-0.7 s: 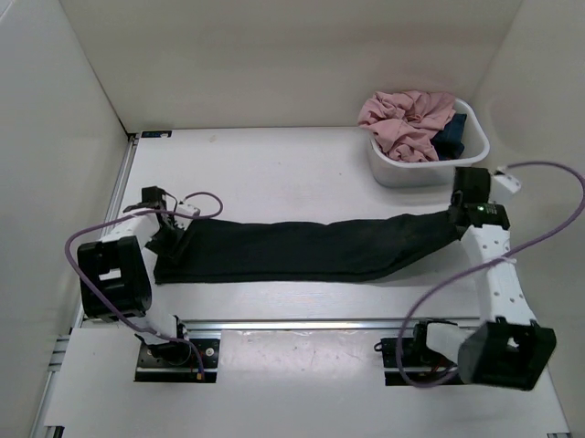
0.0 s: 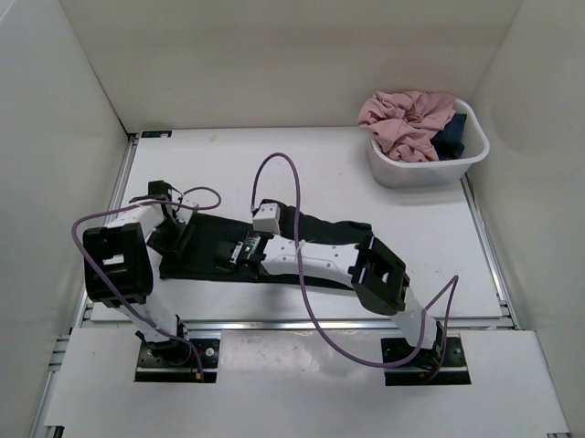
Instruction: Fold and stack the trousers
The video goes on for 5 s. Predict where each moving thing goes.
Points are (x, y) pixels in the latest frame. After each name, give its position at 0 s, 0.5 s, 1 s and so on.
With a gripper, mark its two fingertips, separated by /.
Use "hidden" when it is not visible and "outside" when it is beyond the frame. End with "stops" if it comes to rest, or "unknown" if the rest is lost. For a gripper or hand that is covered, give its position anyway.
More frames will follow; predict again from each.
black trousers: (267, 250) (267, 253) (266, 255) (265, 256) (267, 257) (270, 258) (288, 254) (308, 245) (299, 240) (285, 243) (275, 246)
robot's left gripper: (164, 254)/(181, 259) (164, 253)/(180, 259) (162, 250)/(179, 257) (192, 188)/(210, 200) (252, 227)/(265, 240) (248, 232)/(262, 245) (244, 233)/(259, 246) (230, 233)/(247, 248) (229, 244)/(243, 255) (219, 247)/(234, 255) (191, 234)/(210, 238)
robot's right gripper: (282, 248)/(283, 248) (263, 268)/(273, 267) (263, 258)/(268, 258) (317, 258)/(317, 258) (331, 237)/(352, 247) (350, 258)/(372, 272) (360, 263)/(360, 263) (396, 214)/(396, 214) (297, 200)/(297, 200) (259, 210)/(259, 210) (233, 229)/(235, 229)

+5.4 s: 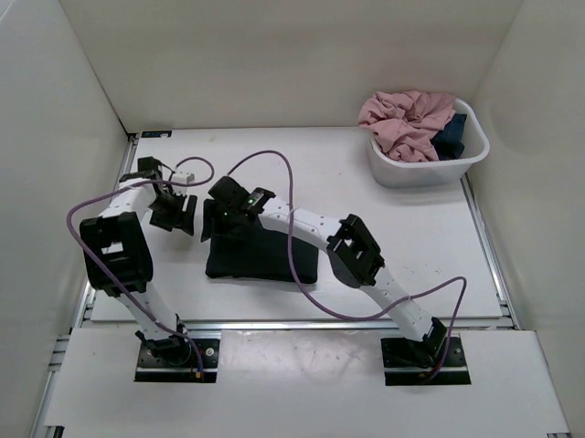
black trousers: (261, 247) (263, 246) (270, 245) (270, 243) (269, 240) (267, 237) (265, 236) (264, 234) (265, 230) stops
robot's left gripper: (172, 230)/(192, 233) (197, 216)/(215, 226) (204, 243)/(221, 250) (206, 227)/(223, 238) (201, 264)/(217, 277) (211, 215)/(227, 231) (251, 212)/(261, 225) (257, 211)/(270, 222) (239, 177)/(261, 190) (113, 218)/(144, 215) (110, 262)/(143, 260)
robot's right gripper: (202, 239)/(225, 241) (277, 232)/(277, 232) (295, 250)/(295, 250) (317, 216)/(317, 216) (324, 219)/(324, 219) (319, 213)/(319, 213) (311, 245)/(311, 245) (302, 258)/(302, 258) (306, 217)/(334, 228) (389, 221)/(421, 239) (399, 249)/(431, 269)

